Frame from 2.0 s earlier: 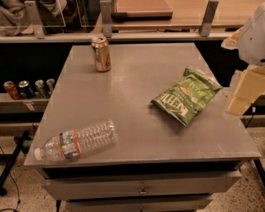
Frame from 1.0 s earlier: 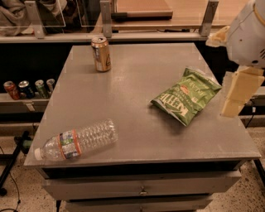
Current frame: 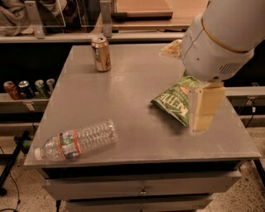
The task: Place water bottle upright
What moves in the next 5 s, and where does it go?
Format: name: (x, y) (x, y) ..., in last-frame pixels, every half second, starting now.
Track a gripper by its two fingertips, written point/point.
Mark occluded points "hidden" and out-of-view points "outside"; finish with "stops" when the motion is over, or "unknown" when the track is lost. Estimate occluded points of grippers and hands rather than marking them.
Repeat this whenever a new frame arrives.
clear plastic water bottle: (78, 141) (78, 141) (78, 141) (78, 141) (78, 141) (78, 141) (78, 141) (78, 141) (78, 141) (77, 139) (75, 134)
robot gripper with yellow fingers: (197, 133)/(160, 53) (175, 133)/(132, 55) (150, 135)/(109, 63) (125, 140)/(89, 72) (107, 147)/(77, 79) (98, 151)/(70, 84) (87, 156)/(62, 91) (83, 160)/(64, 97) (84, 161)/(68, 101) (85, 158)/(72, 110) (84, 148)/(77, 128)

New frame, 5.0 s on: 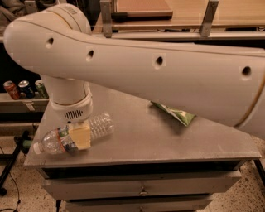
clear plastic water bottle: (75, 134) (74, 130) (70, 122) (65, 111) (61, 104) (61, 102) (65, 96) (70, 87) (69, 81) (66, 76) (61, 75)
robot gripper with yellow fingers: (84, 148)/(77, 128) (83, 143)/(77, 123) (81, 134)/(76, 113) (76, 124)/(72, 101) (73, 117)/(70, 94) (72, 116)/(69, 93) (72, 112)/(73, 89) (75, 103)/(78, 80) (72, 97)/(77, 75) (66, 92)/(73, 73) (58, 91)/(68, 72)

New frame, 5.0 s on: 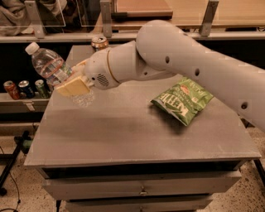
clear plastic water bottle: (61, 75) (59, 76) (59, 78) (60, 80) (61, 82) (62, 83) (64, 83) (24, 146) hidden hidden hidden
robot gripper with yellow fingers: (58, 91)/(68, 72) (55, 92)/(65, 73) (54, 93)/(65, 75) (53, 95)/(65, 76) (54, 96)/(66, 78) (56, 97)/(68, 79) (57, 97)/(69, 79) (53, 109)/(82, 72) (52, 113)/(85, 69) (52, 113)/(85, 67) (53, 113)/(86, 66)

